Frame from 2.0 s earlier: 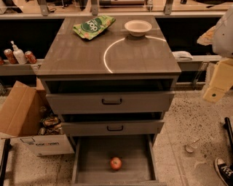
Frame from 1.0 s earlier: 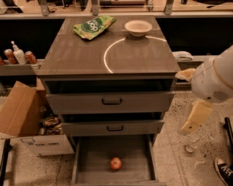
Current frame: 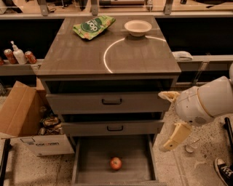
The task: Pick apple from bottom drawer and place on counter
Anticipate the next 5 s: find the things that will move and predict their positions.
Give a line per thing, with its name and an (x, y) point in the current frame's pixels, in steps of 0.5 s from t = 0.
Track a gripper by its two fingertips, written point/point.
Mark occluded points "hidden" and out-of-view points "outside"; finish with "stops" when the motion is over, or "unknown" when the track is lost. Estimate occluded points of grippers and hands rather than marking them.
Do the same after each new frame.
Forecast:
robot gripper: (159, 94)/(161, 149) (158, 107)/(160, 158) (157, 120)/(159, 166) (154, 124)/(157, 169) (152, 126)/(153, 169) (142, 133)/(147, 173) (132, 143)/(140, 180) (132, 144)/(139, 181) (133, 149)/(137, 182) (132, 149)/(134, 180) (131, 148)/(132, 178)

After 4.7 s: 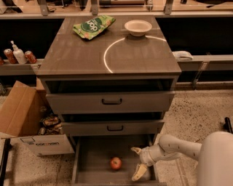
robot gripper: (131, 149)/(133, 179) (131, 148)/(131, 177) (130, 147)/(129, 175) (129, 145)/(127, 174) (126, 145)/(125, 173) (124, 145)/(123, 173) (121, 145)/(121, 173) (119, 145)/(119, 173) (116, 146)/(117, 174) (115, 149)/(116, 174) (114, 156)/(114, 170)

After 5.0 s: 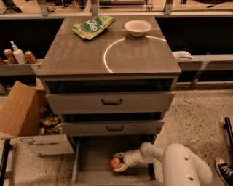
red apple: (116, 163) (119, 162) (123, 162) (126, 158) (126, 158) (127, 157) (127, 156) (130, 154) (135, 149) (139, 143) (142, 133)
robot gripper: (114, 156)/(114, 170) (117, 155)/(118, 170) (120, 154)/(122, 170) (122, 150)/(125, 167) (122, 150)/(125, 167) (122, 149)/(126, 167) (122, 148)/(127, 166) (124, 145)/(130, 165) (129, 141)/(135, 160) (133, 134)/(139, 154) (136, 124)/(142, 144)

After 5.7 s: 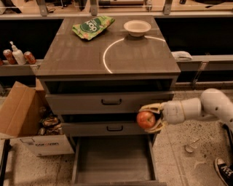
red apple: (146, 120) (151, 96) (153, 82) (153, 74) (151, 66) (148, 58) (145, 54) (142, 47) (139, 45) (137, 47) (136, 49)
robot gripper: (139, 110)/(146, 131) (144, 86)/(150, 108) (147, 72)/(152, 95) (146, 64)/(153, 87) (144, 55)/(151, 79) (142, 47)/(150, 71) (139, 43)/(147, 68) (137, 36)/(141, 60) (134, 35)/(137, 57) (132, 38)/(135, 58) (131, 39)/(134, 59)

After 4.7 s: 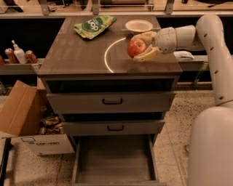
red apple: (137, 48) (136, 49) (136, 48) (135, 46) (132, 46) (129, 48) (126, 52) stops
robot gripper: (132, 39)/(134, 59) (130, 40)/(134, 59) (130, 39)/(134, 57) (130, 37)/(133, 56) (128, 38)/(129, 55) (127, 40)/(125, 56) (125, 45)/(122, 60) (125, 44)/(122, 60) (125, 45)/(122, 60) (125, 45)/(121, 60) (129, 42)/(124, 61)

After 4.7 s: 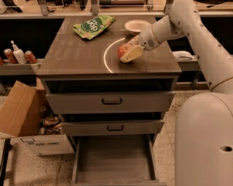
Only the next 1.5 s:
robot gripper: (125, 45)/(121, 60) (131, 41)/(126, 61) (137, 36)/(130, 62) (141, 33)/(133, 62)

